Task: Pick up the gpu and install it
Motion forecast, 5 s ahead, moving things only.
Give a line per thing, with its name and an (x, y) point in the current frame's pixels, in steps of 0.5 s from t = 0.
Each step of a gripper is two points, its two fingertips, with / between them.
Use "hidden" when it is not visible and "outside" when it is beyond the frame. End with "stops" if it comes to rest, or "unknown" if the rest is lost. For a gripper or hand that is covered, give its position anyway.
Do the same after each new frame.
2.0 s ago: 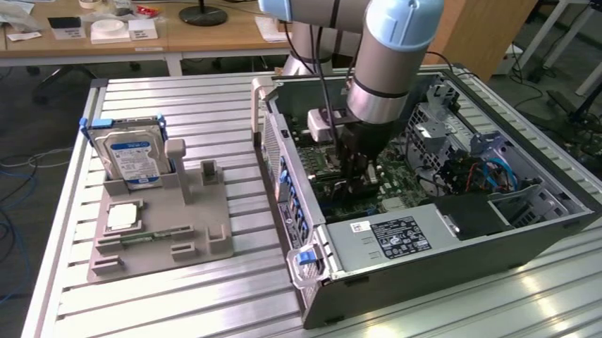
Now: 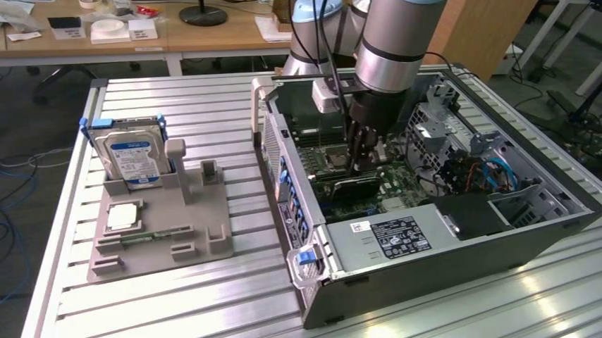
gripper: (350, 170)/(353, 176) (352, 173)/(352, 173) (352, 173)/(352, 173) (352, 173)/(352, 173) (352, 173)/(352, 173) (349, 173)/(349, 174) (348, 174)/(348, 174) (346, 176)/(346, 176) (343, 176)/(343, 176) stops

